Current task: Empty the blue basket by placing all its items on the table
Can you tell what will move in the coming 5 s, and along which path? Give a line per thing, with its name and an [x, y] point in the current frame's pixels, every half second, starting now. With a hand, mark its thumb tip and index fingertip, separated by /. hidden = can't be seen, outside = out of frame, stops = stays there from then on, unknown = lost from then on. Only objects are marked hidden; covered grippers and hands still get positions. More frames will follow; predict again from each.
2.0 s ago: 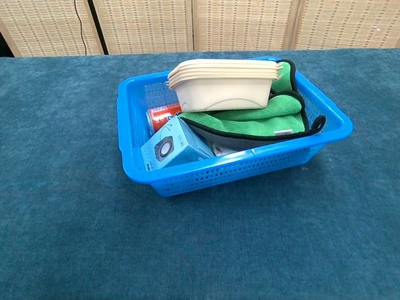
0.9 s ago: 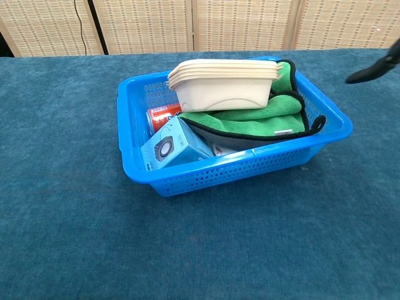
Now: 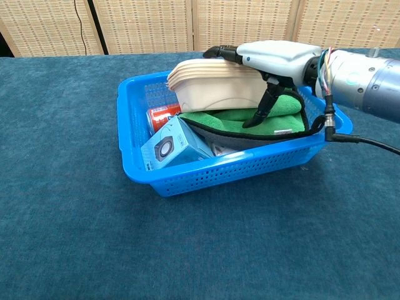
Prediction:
stack of beige trays: [223, 86] [216, 87] [216, 31] [295, 6] [377, 35] [374, 72] stops
green cloth: [258, 114] [258, 116] [258, 114] [258, 114] [258, 114] [258, 114] [255, 115] [243, 117] [241, 79] [291, 19] [361, 29]
right robot hand: [244, 126]/[204, 56] [223, 113]/[201, 61] [219, 61]/[200, 0] [301, 9]/[280, 0] [375, 50]/[353, 0] [333, 70]/[299, 9] [275, 107]/[231, 53] [251, 118]/[228, 91] [246, 56]/[229, 41] outside outside

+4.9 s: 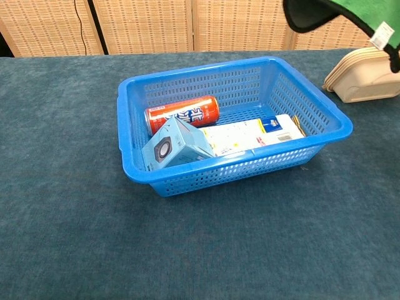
green cloth: [356, 10] [381, 103] [380, 114] stops
light blue speaker box: [177, 148] [177, 148] [177, 148] [177, 148] [177, 148] [177, 138] [178, 89] [113, 23] [66, 60] [55, 76] [55, 77]
left robot hand: outside outside outside [111, 136]/[166, 66] [149, 148]/[197, 82] [184, 151]/[224, 97] [197, 88]/[216, 62] [128, 11]/[140, 9] [89, 55]/[97, 26] [103, 85]/[115, 34] [184, 108]/[212, 45]

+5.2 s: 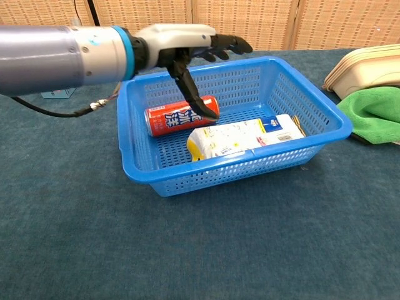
white and yellow packet: [246, 142] [246, 142] [248, 141] [250, 135] [231, 86] [150, 24] [84, 45] [99, 87] stops
orange soda can: [182, 116] [182, 116] [182, 116] [182, 116] hidden [182, 116] [182, 116] [182, 116] [182, 116] [182, 116] [186, 126]
left robot hand: [217, 117]/[251, 50] [251, 148]/[273, 88] [254, 156]/[277, 104] [260, 152]/[279, 106] [246, 99]/[257, 59] [169, 32]/[176, 0] [101, 45]/[108, 6] [119, 77]/[134, 24] [168, 110]/[193, 51] [189, 140]/[209, 87] [200, 144]/[218, 90]

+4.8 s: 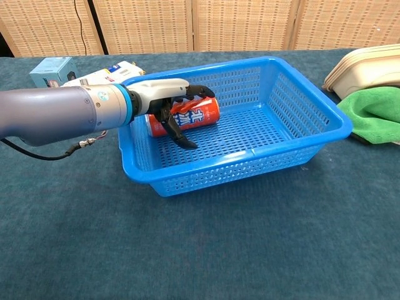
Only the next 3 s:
orange soda can: [182, 117] [190, 136] [191, 141] [189, 132] [177, 54] [92, 80] [76, 118]
left robot hand: [196, 147]/[214, 96] [203, 140]/[224, 83] [196, 160]/[219, 111] [199, 142]/[214, 113] [190, 62]/[200, 25] [105, 84]/[112, 54] [84, 114]/[95, 73]

